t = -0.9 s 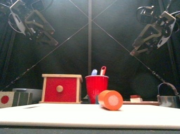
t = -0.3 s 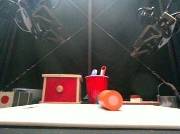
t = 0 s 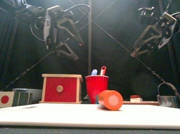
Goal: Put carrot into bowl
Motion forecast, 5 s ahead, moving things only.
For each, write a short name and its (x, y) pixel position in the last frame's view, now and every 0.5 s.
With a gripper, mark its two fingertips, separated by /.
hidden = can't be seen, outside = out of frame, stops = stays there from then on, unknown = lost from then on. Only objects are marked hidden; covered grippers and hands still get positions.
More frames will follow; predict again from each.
orange toy carrot: (110, 100) (110, 100) (110, 100) (108, 100) (107, 100) (108, 100) (108, 100) (107, 81) (81, 53) (55, 56) (38, 76)
left gripper: (82, 45)/(77, 59) (94, 75)/(77, 85) (114, 88)/(88, 98) (115, 94)/(88, 102) (116, 99)/(88, 105) (119, 97)/(91, 104) (118, 97)/(95, 103) (115, 79)/(97, 84) (87, 51)/(75, 55) (61, 55)/(50, 56) (43, 75)/(33, 76)
right gripper: (132, 55)/(134, 56) (134, 58)/(135, 59) (139, 66)/(141, 68) (140, 67)/(142, 68) (141, 68)/(143, 69) (142, 69)/(144, 71) (143, 70)/(144, 72) (143, 70)/(145, 72) (144, 71)/(146, 73) (145, 73)/(147, 74) (147, 74)/(149, 75)

